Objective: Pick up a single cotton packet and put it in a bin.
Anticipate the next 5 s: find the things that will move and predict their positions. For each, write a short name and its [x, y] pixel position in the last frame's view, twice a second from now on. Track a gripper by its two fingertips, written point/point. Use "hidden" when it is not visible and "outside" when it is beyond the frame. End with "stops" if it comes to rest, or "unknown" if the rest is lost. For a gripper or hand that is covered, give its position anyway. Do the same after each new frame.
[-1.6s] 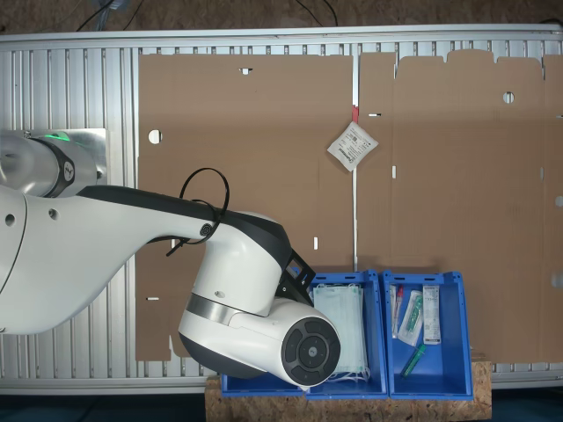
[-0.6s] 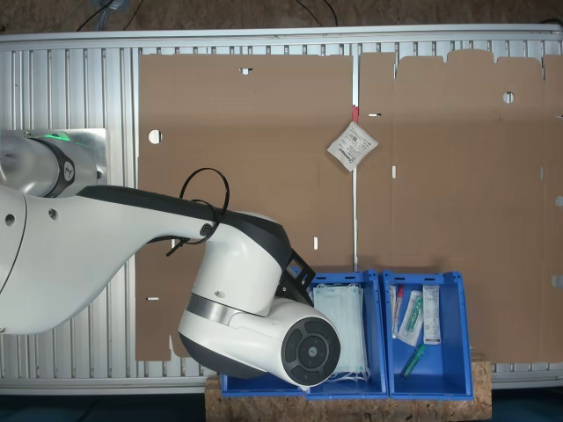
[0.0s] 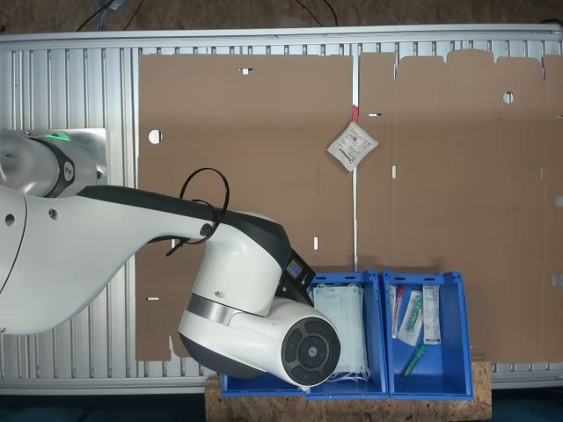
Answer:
gripper: [273, 332]/[243, 299] [273, 332]/[243, 299] [273, 332]/[243, 299] [273, 332]/[243, 299] [273, 332]/[243, 299] [273, 332]/[243, 299] [273, 332]/[243, 299] [273, 332]/[243, 299] [273, 332]/[243, 299] [273, 332]/[243, 299] [291, 312]/[257, 282]

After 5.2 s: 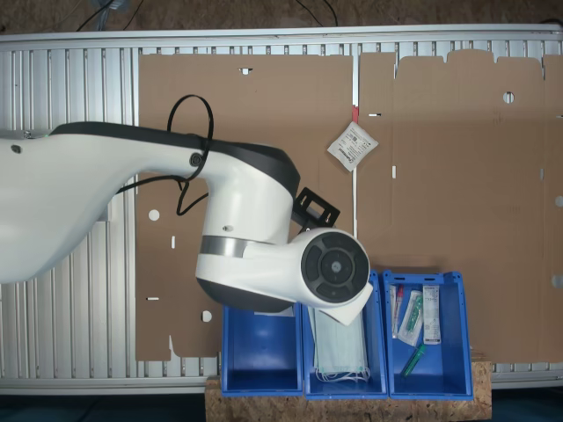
gripper: [307, 287]/[270, 259] [344, 218]/[300, 199] [362, 183]/[319, 170] [356, 165]/[316, 151] [362, 162]/[324, 148] [375, 158]/[338, 145] [384, 144]/[346, 132] [382, 139]/[346, 127] [378, 144]/[342, 132] [378, 158]/[344, 144] [375, 170]/[342, 155]

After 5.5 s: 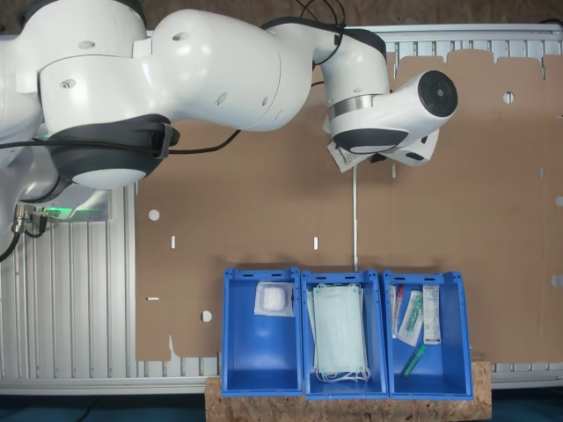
white printed cotton packet: [350, 149] [352, 147] [353, 146] [353, 147] [352, 147] [352, 147] [352, 146] [351, 143] [350, 141] [350, 141] [359, 137]
gripper: [373, 159]/[339, 146] [370, 142]/[336, 130] [370, 139]/[336, 127] [370, 141]/[336, 129] [371, 145]/[337, 133] [371, 149]/[338, 136] [372, 149]/[338, 136] [366, 146]/[343, 138] [359, 142]/[351, 139] [357, 141]/[353, 140] [364, 137]/[360, 136]

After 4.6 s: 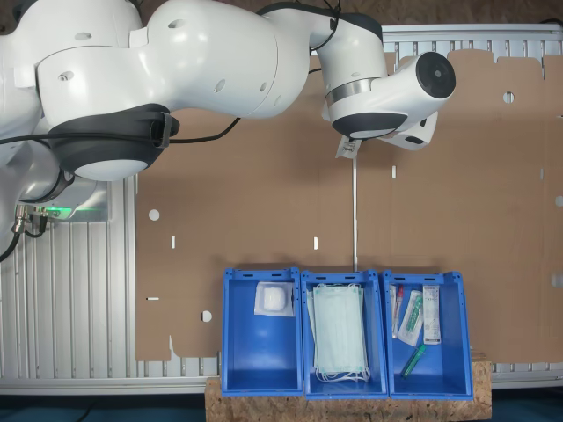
white printed cotton packet: [350, 141] [362, 136] [370, 140] [365, 146] hidden hidden hidden hidden hidden hidden hidden
gripper: [357, 141]/[354, 139] [368, 136]/[364, 134] [389, 132]/[384, 130] [374, 140]/[369, 138] [356, 163]/[351, 161] [333, 192]/[328, 189] [306, 216]/[301, 214] [289, 273]/[284, 270] [272, 316]/[268, 313] [268, 329]/[263, 325] [268, 332]/[263, 328]

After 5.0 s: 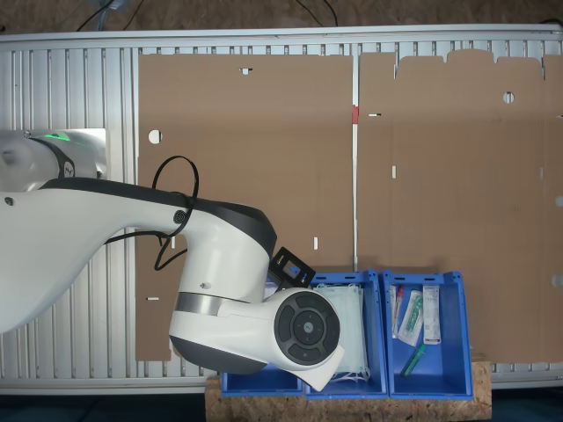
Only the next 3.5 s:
gripper: [268, 332]/[263, 328] [266, 333]/[262, 329] [266, 333]/[261, 329] [270, 337]/[263, 331] [283, 347]/[251, 322] stops

